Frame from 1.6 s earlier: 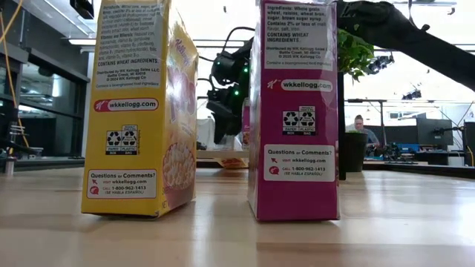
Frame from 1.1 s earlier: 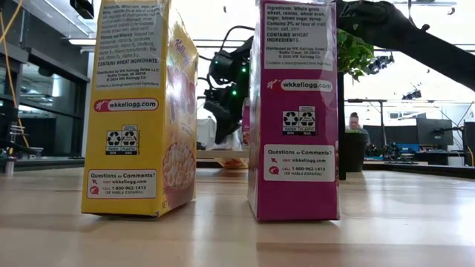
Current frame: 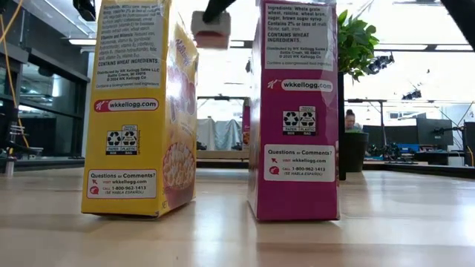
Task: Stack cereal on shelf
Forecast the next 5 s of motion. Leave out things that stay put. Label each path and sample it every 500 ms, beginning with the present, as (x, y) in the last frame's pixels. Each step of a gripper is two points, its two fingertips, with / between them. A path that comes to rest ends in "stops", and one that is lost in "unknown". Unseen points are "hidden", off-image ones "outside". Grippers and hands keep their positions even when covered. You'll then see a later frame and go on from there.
yellow Corn Pops box: (212, 30) (221, 24) (230, 18) (229, 9) (218, 6) (207, 5) (207, 33) (207, 70) (202, 104) (214, 113) (217, 120)
left gripper: (137, 22)/(134, 33) (170, 16)/(164, 26) (203, 10)/(194, 18) (210, 10)/(204, 15) (207, 8)/(203, 13) (203, 7)/(201, 12) (208, 32)/(204, 34) (216, 66)/(208, 65) (213, 96)/(202, 93) (224, 103)/(213, 101) (227, 98)/(215, 99)
right gripper: (206, 20)/(215, 21) (215, 19)/(225, 21) (223, 18)/(234, 22) (222, 8)/(234, 15) (221, 4)/(235, 11) (222, 2)/(237, 10) (243, 10)/(257, 18) (270, 20)/(282, 27) (286, 26)/(297, 33) stops

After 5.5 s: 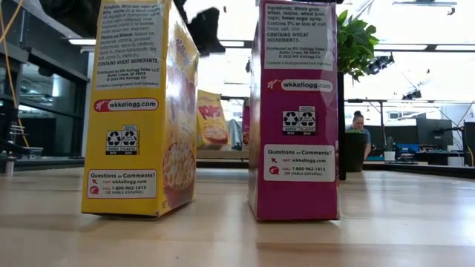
yellow Corn Pops box: (210, 120) (207, 133) (208, 138) (209, 138) (211, 138) (212, 139) (212, 134) (212, 129) (211, 131) (208, 137) (209, 139)
right gripper: (286, 22)/(297, 30) (271, 48)/(286, 56) (225, 70)/(249, 70) (221, 90)/(244, 89) (216, 110)/(239, 107) (212, 129)/(234, 125) (214, 133)/(233, 128) (216, 136)/(232, 131) (215, 133)/(231, 127) (212, 123)/(230, 119) (214, 127)/(231, 122)

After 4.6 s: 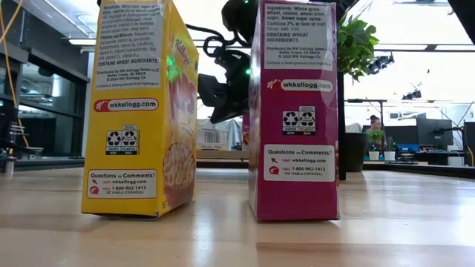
yellow Corn Pops box: (208, 138) (209, 139) (194, 139) hidden hidden hidden hidden hidden hidden (200, 47) (205, 100)
left gripper: outside outside outside outside outside (115, 163)/(126, 152) (119, 151)/(130, 141) (127, 131)/(135, 122) (158, 63)/(159, 59) (197, 40)/(188, 42) (204, 94)/(194, 95)
right gripper: (212, 122)/(230, 117) (215, 129)/(231, 124) (217, 136)/(233, 130) (218, 124)/(235, 118) (240, 116)/(255, 112) (273, 118)/(288, 117) (286, 103)/(302, 103) (286, 77)/(304, 77) (286, 49)/(304, 49) (286, 30)/(304, 30) (286, 26)/(304, 26)

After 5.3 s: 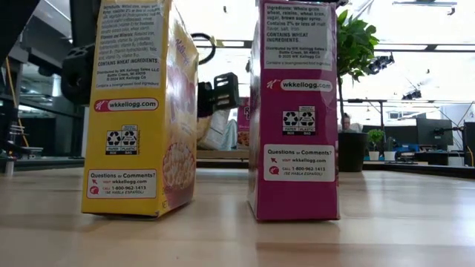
yellow Corn Pops box: (208, 119) (217, 120) (223, 122) (224, 122) (224, 121) (224, 121) (221, 120) (217, 120) (217, 120) (221, 120) (224, 121)
left gripper: (208, 113)/(197, 113) (215, 113)/(203, 113) (220, 113)/(199, 116) (210, 104)/(191, 107) (197, 77)/(178, 80) (184, 46)/(165, 49) (177, 32)/(158, 36) (175, 30)/(157, 34) (168, 29)/(150, 32) (157, 27)/(141, 31) (148, 32)/(133, 36)
right gripper: (286, 26)/(304, 26) (286, 26)/(304, 26) (286, 26)/(304, 26) (286, 26)/(304, 26) (278, 45)/(296, 45) (268, 68)/(286, 68) (257, 86)/(275, 85) (245, 99)/(264, 97) (249, 90)/(268, 88) (263, 65)/(282, 64) (275, 45)/(293, 45)

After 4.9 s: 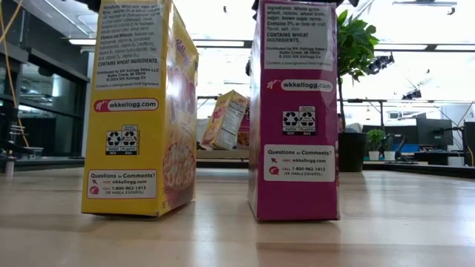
purple Raisin Bran box: (294, 111) (294, 111) (294, 111) (294, 111) (294, 111) (294, 111) (294, 111) (292, 107) (283, 85) (274, 63) (267, 61)
left gripper: (148, 26)/(134, 30) (145, 56)/(130, 59) (145, 48)/(130, 52) (145, 42)/(130, 46) (145, 41)/(130, 45) (145, 38)/(130, 42) (145, 35)/(130, 39) stops
right gripper: (275, 45)/(293, 45) (275, 45)/(293, 45) (275, 45)/(293, 45) (265, 69)/(290, 69) (269, 39)/(301, 39) outside outside (238, 19)/(320, 23) (245, 25)/(305, 27) (252, 31)/(290, 30) (258, 52)/(275, 50)

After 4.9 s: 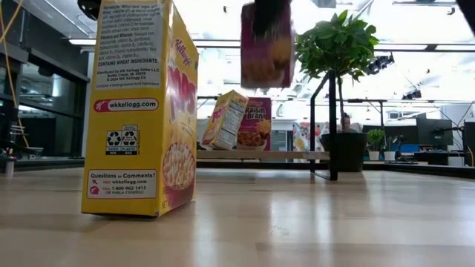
purple Raisin Bran box: (267, 45) (266, 111) (269, 116) (265, 117) stops
right gripper: (258, 36)/(278, 33) (260, 104)/(270, 101) (265, 110)/(274, 105) (261, 109)/(270, 104) (263, 106)/(272, 100) (267, 89)/(274, 83) (267, 69)/(275, 62) (284, 30)/(293, 24) outside outside outside

